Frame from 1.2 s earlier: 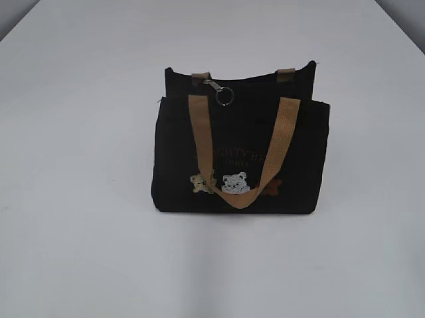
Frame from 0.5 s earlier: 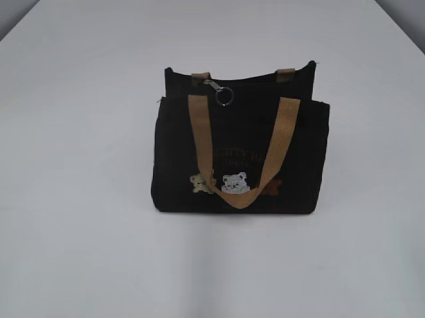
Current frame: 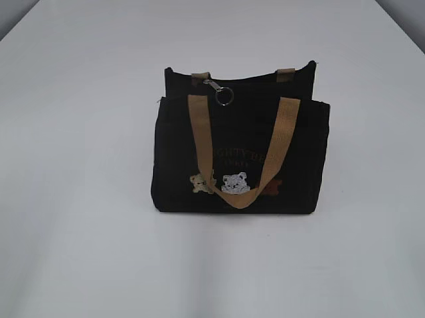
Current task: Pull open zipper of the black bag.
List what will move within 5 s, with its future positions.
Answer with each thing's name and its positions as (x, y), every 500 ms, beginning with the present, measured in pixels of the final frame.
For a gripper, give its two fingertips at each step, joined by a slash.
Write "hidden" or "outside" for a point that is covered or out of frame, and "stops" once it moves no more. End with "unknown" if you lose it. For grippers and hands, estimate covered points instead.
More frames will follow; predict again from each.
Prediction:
metal ring zipper pull: (221, 93) (221, 93) (221, 93) (222, 93) (222, 93) (222, 93) (234, 88) (280, 85) (357, 108) (396, 163) (398, 166)
robot's left gripper: outside (101, 132)/(110, 153) (143, 123)/(151, 148) (181, 132)/(183, 137) (183, 133)/(184, 136) (183, 133)/(184, 136) (183, 133)/(184, 136) (189, 131)/(191, 134) (173, 123)/(184, 137) (115, 114)/(135, 117) (42, 124)/(63, 122)
robot's right gripper: outside outside outside outside (319, 42)/(332, 28) (226, 91)/(234, 73) (221, 91)/(222, 89) (294, 72)/(294, 72) (307, 87)/(322, 84) (346, 92)/(368, 93) outside

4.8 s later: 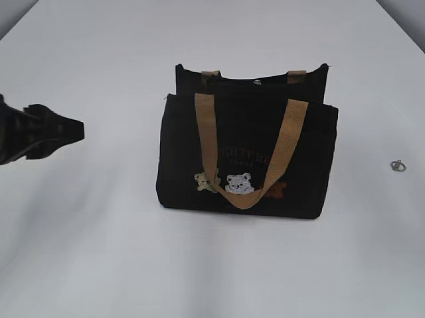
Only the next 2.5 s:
robot's left gripper: (64, 131)/(85, 131) outside/(2, 129) outside outside stops

